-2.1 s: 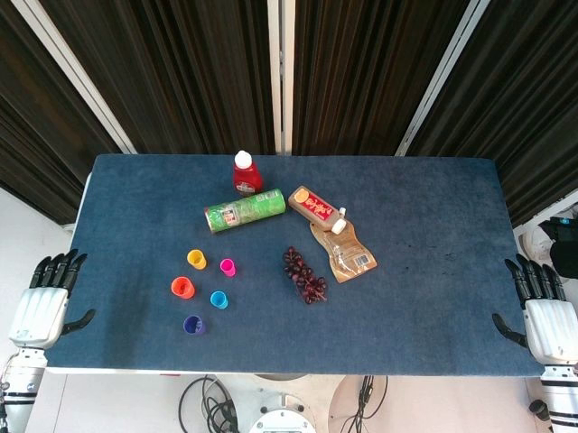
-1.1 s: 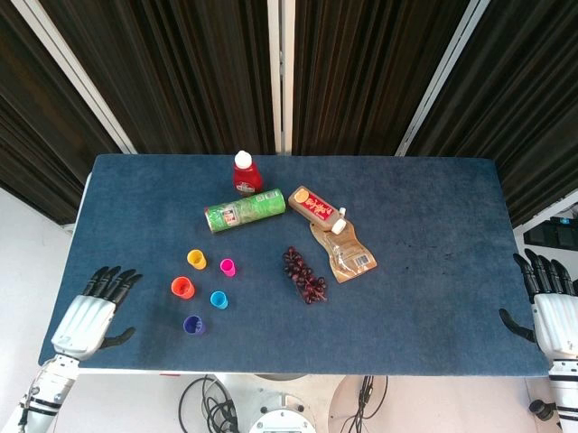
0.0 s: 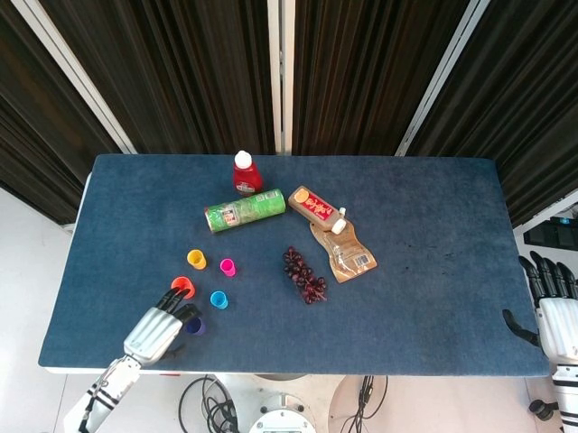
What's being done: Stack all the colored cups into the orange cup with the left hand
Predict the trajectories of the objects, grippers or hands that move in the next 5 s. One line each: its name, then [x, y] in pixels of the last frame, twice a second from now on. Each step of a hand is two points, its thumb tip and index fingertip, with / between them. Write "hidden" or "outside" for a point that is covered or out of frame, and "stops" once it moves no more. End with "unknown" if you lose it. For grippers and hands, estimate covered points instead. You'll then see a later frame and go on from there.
purple cup: [194, 326] [194, 326] [195, 326] [167, 296] [175, 288] [180, 286] stops
left robot hand: [184, 345]/[200, 313] [191, 336]/[200, 311] [193, 336]/[201, 312] [166, 307]/[169, 282] [172, 298]/[176, 275] [177, 296]/[183, 274] [173, 294]/[181, 268] [182, 272]/[190, 235] [197, 269]/[204, 238] [196, 269]/[200, 244] [191, 274]/[194, 251]

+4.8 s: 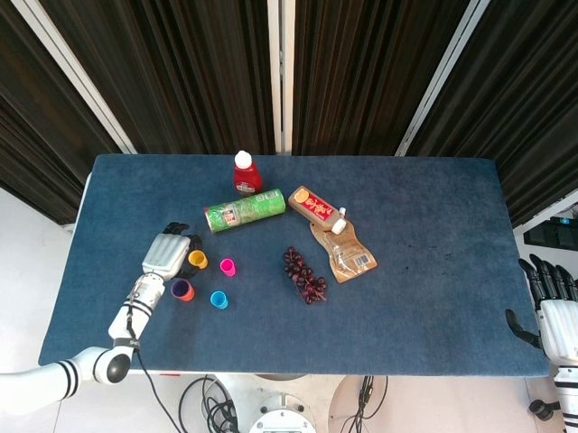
yellow cup: [198, 259] [183, 271] [173, 282] [174, 287] [179, 288] [181, 289] [181, 289] [181, 289] hidden hidden [181, 289]
light blue cup: [219, 300] [219, 300] [219, 300] [219, 300] [219, 300] [219, 300] [219, 300] [218, 300] [213, 291] [186, 289] [175, 286]
left robot hand: [197, 269]/[201, 245] [182, 281]/[185, 259] [171, 292]/[174, 270] [171, 297]/[175, 273] [185, 302]/[194, 270] [207, 312]/[220, 279] [215, 314]/[228, 287] [215, 311]/[224, 288] [212, 301]/[218, 279] [186, 298]/[190, 276] [175, 296]/[178, 274]

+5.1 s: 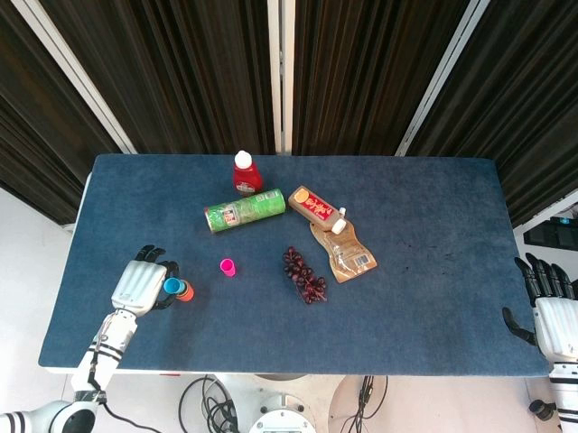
pink cup: [228, 267] [228, 267] [228, 267] [228, 267] [228, 267] [228, 267] [215, 268] [183, 270] [172, 283] [172, 287] [176, 288]
left robot hand: [173, 296]/[177, 273] [179, 291]/[187, 258] [200, 285]/[210, 249] [216, 281]/[226, 249] [222, 278]/[231, 253] [226, 276]/[232, 256] [213, 277]/[217, 257] [182, 279]/[184, 258] [172, 291]/[173, 272] [171, 295]/[173, 275] [134, 298]/[132, 259]

